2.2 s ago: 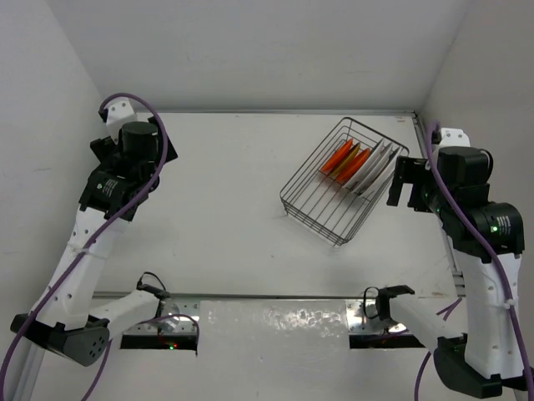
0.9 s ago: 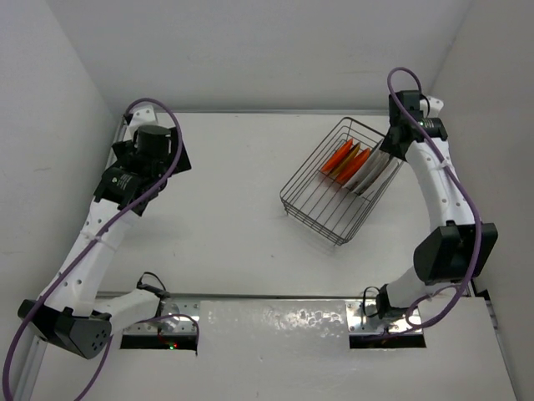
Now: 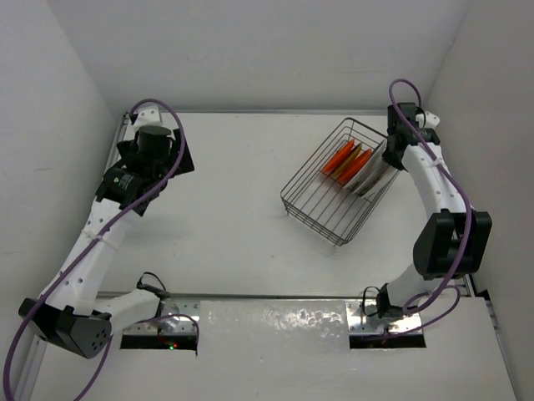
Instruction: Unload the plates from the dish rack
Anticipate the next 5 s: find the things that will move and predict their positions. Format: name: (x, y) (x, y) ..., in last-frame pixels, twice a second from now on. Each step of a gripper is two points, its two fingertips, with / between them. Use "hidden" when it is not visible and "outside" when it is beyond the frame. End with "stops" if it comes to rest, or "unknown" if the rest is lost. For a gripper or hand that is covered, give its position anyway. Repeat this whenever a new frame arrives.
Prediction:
white plate with green rim: (381, 173) (382, 148) (353, 118) (271, 134) (227, 135) (224, 151) stops
white plate with red characters: (373, 169) (375, 170) (375, 170) (375, 170) (375, 170) (375, 170) (376, 171) (385, 158) (385, 130) (312, 123) (280, 123)
robot's left gripper: (147, 165)/(183, 157) (166, 156)/(201, 148) (244, 119)/(264, 109) (259, 131)/(262, 129) (204, 137)/(205, 136) (190, 164)/(207, 146) (154, 153)/(178, 134) (156, 156)/(181, 137) (180, 129)/(203, 113) (268, 128)/(286, 118) (264, 126)/(265, 125)
robot's right gripper: (398, 164)/(399, 165) (434, 133)/(435, 133) (376, 113)/(377, 113) (310, 125)/(310, 126) (359, 122)/(390, 139) (400, 146)/(423, 156) (390, 159)/(397, 162) (398, 158)/(399, 158) (432, 128)/(432, 128) (345, 122)/(345, 122) (323, 112)/(338, 126)

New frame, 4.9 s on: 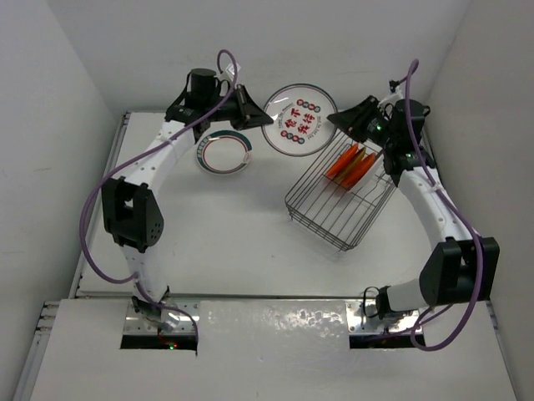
white plate with red characters: (300, 119) (212, 136) (222, 147) (223, 149) (223, 149) (223, 149) (223, 149) hidden hidden hidden hidden
white plate with green rim: (369, 169) (369, 169) (369, 169) (370, 170) (385, 142) (349, 127) (267, 125) (233, 134) (225, 146) stops
robot's left gripper: (271, 121)/(271, 121) (194, 145)/(194, 144) (193, 170)/(211, 151) (172, 153)/(195, 135) (177, 144)/(200, 127) (264, 127)/(280, 119) (264, 122)/(265, 121) (201, 147)/(203, 146) (196, 168)/(218, 154) (174, 164)/(202, 151) (176, 165)/(205, 153)
robot's right gripper: (328, 116)/(331, 119) (371, 119)/(402, 135) (373, 147)/(400, 154) (384, 158)/(385, 158) (405, 132)/(406, 133) (355, 124)/(356, 124) (313, 118)/(330, 131) (357, 135)/(389, 147) (360, 155)/(392, 162) (367, 156)/(382, 161) (368, 172)/(370, 173)

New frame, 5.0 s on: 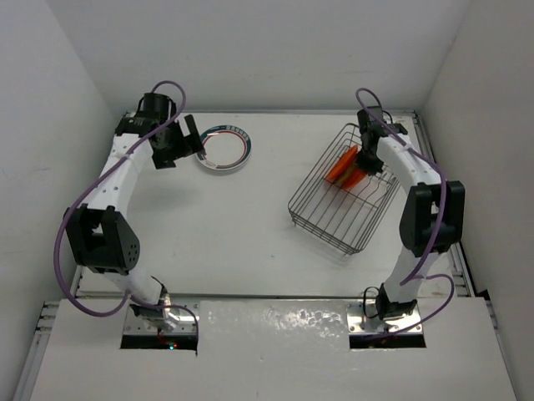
small orange plate: (357, 172) (377, 156) (338, 112) (278, 158) (248, 210) (245, 216) stops
yellow patterned plate: (350, 167) (351, 167) (353, 167) (353, 167) (353, 167) (352, 168) (358, 163) (356, 140) (293, 132) (261, 158) (243, 211)
robot's left gripper: (176, 165)/(205, 153) (191, 136)/(217, 124) (275, 123)/(291, 116) (269, 132)/(270, 132) (232, 211)/(245, 206) (202, 196)/(231, 190) (198, 169)/(228, 163) (225, 130)/(250, 120) (268, 127)/(278, 120) (248, 170)/(250, 169) (221, 212)/(246, 205)
robot's right gripper: (368, 172)/(370, 173) (393, 153)/(394, 153) (344, 115)/(345, 115) (303, 131)/(322, 143) (359, 145)/(383, 154) (361, 160)/(371, 163) (371, 156)/(372, 156) (399, 128)/(399, 128) (310, 125)/(310, 125) (314, 121)/(341, 132) (337, 155)/(368, 161)

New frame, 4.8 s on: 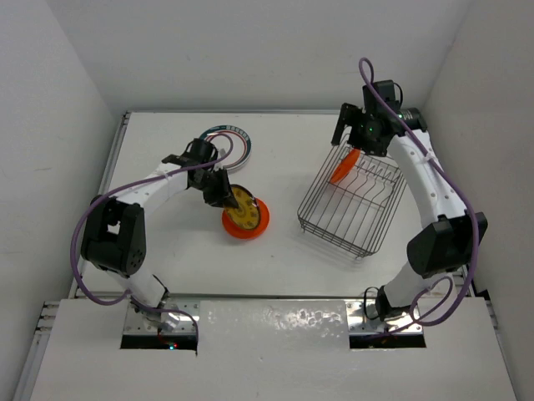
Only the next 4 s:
yellow patterned plate: (242, 207) (246, 218) (246, 218) (246, 218) (246, 218) (246, 218) (246, 218) hidden hidden
small orange plate: (345, 165) (345, 165) (348, 166) (368, 150) (288, 148) (264, 181) (242, 223) (246, 217) (246, 217)
robot's left gripper: (234, 207)/(237, 206) (206, 198)/(235, 194) (192, 187)/(223, 185) (215, 138)/(244, 133) (260, 141)/(271, 135) (248, 169)/(249, 169) (216, 214)/(236, 209) (162, 168)/(195, 156) (103, 208)/(136, 184)
robot's right gripper: (335, 143)/(365, 151) (345, 159)/(372, 162) (360, 158)/(361, 158) (387, 142)/(387, 142) (308, 144)/(308, 144) (297, 152)/(320, 161) (324, 171)/(353, 175) (372, 187)/(410, 187) (417, 211)/(464, 214)

